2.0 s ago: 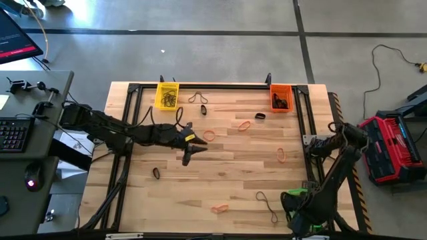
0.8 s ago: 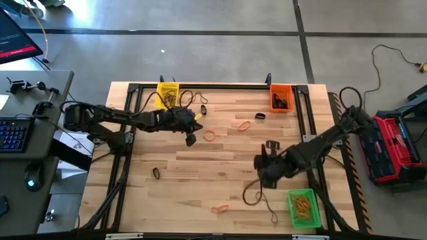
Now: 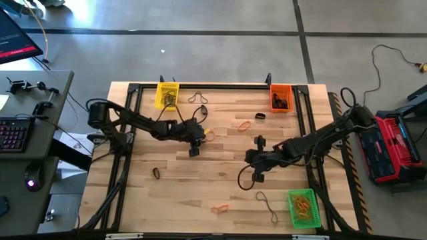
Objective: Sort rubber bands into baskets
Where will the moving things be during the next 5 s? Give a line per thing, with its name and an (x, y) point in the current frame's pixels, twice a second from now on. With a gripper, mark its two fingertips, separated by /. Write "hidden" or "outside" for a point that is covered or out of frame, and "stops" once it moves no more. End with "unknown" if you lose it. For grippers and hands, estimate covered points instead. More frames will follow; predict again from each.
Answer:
orange rubber band: (209, 135) (209, 135) (214, 143) (219, 151) (223, 157) (226, 159) (233, 166) hidden hidden hidden hidden
robot's left gripper: (206, 138)/(206, 142) (209, 138)/(209, 142) (209, 142)/(209, 142) (214, 152)/(214, 152) (223, 158)/(223, 158) (223, 159)/(223, 159) (224, 158)/(223, 162) (226, 152)/(226, 157) (224, 150)/(224, 156) stops
robot's right gripper: (245, 160)/(245, 160) (244, 160)/(244, 160) (241, 158)/(241, 158) (231, 161)/(231, 155) (226, 159)/(226, 154) (225, 154)/(225, 153) (232, 159)/(232, 159) (260, 183)/(260, 183) (297, 204)/(297, 204) (304, 205)/(304, 205) (303, 204)/(303, 202)

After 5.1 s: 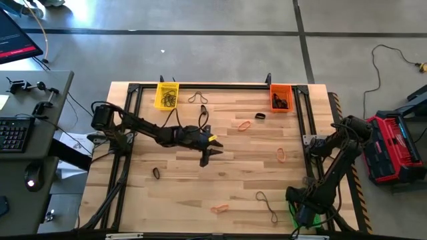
thick black rubber band: (204, 110) (204, 110) (204, 110) (204, 110) (204, 110) (204, 110) (204, 110) (206, 114) (215, 128) (218, 147) (220, 150)
robot's left gripper: (223, 147)/(223, 153) (222, 147)/(221, 153) (221, 147)/(220, 153) (208, 118)/(209, 123) (199, 111)/(201, 115) (199, 112)/(203, 118) (203, 109)/(208, 115) (204, 111)/(206, 113) (217, 131)/(217, 131) (220, 154)/(220, 154) (223, 154)/(223, 154)
robot's right gripper: (303, 204)/(304, 201) (303, 207)/(304, 202) (295, 197)/(297, 191) (268, 164)/(268, 164) (240, 146)/(240, 146) (234, 131)/(234, 131) (233, 131)/(233, 131) (233, 131)/(233, 131) (232, 133)/(232, 133) (226, 138)/(227, 137) (223, 149)/(224, 142)

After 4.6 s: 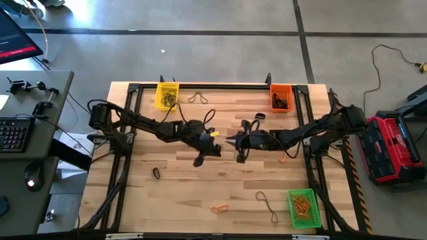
thick black rubber band: (219, 150) (221, 150) (222, 150) (223, 149) (223, 148) (225, 147) (228, 149) (237, 139) (253, 123) (269, 108) (275, 102)
robot's left gripper: (221, 155)/(221, 155) (223, 154)/(223, 154) (224, 156)/(224, 156) (226, 155)/(225, 155) (227, 150)/(226, 155) (227, 148)/(224, 155) (226, 144)/(224, 152) (227, 137)/(225, 146) (227, 136)/(225, 145) (225, 129)/(224, 137) (222, 127)/(221, 131)
robot's right gripper: (226, 141)/(226, 139) (223, 148)/(224, 141) (222, 149)/(223, 142) (222, 146)/(222, 145) (222, 144)/(222, 144) (224, 142)/(224, 142) (229, 145)/(229, 145) (238, 136)/(238, 136) (265, 109)/(265, 109) (284, 97)/(284, 97) (285, 95)/(285, 95)

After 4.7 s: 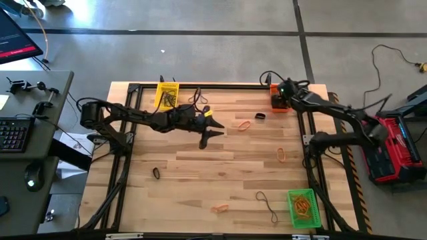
thick black rubber band: (275, 102) (275, 102) (274, 101) (274, 101) hidden (284, 99) stops
robot's left gripper: (224, 128)/(224, 133) (220, 128)/(220, 132) (221, 128)/(220, 132) (220, 129)/(220, 132) (220, 136)/(220, 139) (221, 143)/(220, 143) stops
robot's right gripper: (286, 96)/(286, 96) (286, 93)/(286, 93) (285, 95)/(286, 95) (283, 97)/(289, 96) (272, 117)/(274, 115) (254, 141)/(258, 138) (242, 129)/(248, 125) (247, 123)/(252, 121) (246, 124)/(247, 124) (249, 134)/(249, 134) (264, 155)/(264, 155)

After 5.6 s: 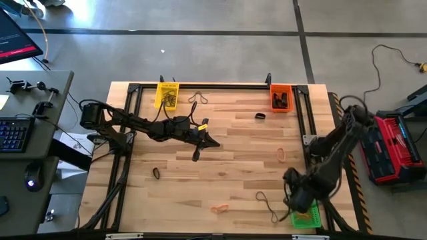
robot's left gripper: (220, 146)/(220, 146) (220, 146)/(220, 146) (220, 146)/(220, 146) (220, 149)/(220, 149) (220, 154)/(220, 154) (220, 155)/(220, 155) (216, 154)/(216, 154) (213, 155)/(213, 155) stops
robot's right gripper: (296, 191)/(296, 191) (309, 200)/(309, 200) (306, 202)/(306, 201) (292, 204)/(296, 198) (263, 202)/(267, 197) (263, 204)/(266, 199) (264, 200)/(264, 200) (258, 185)/(258, 185) (262, 203)/(266, 198) (263, 205)/(266, 201) (264, 203)/(264, 203)

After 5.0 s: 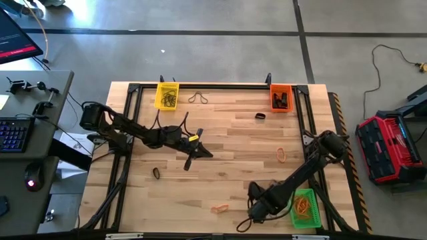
long thin dark rubber band: hidden hidden hidden (231, 169) (225, 168) (222, 167) (215, 165) (213, 165) (213, 165) (213, 163) (208, 146)
robot's left gripper: (213, 157)/(213, 157) (214, 161)/(214, 161) (221, 160)/(219, 166) (222, 155)/(221, 162) (222, 155)/(221, 161) (221, 155)/(221, 161) (220, 159)/(220, 159) (209, 161)/(208, 166) (210, 165)/(208, 170) (208, 166)/(208, 166) (209, 145)/(209, 145)
robot's right gripper: (264, 203)/(264, 203) (253, 185)/(253, 185) (240, 168)/(240, 168) (232, 161)/(232, 161) (227, 159)/(227, 159) (223, 159)/(223, 159) (223, 161)/(223, 161) (228, 166)/(230, 160) (228, 166)/(231, 160) (229, 166)/(231, 160) (231, 162)/(233, 156)

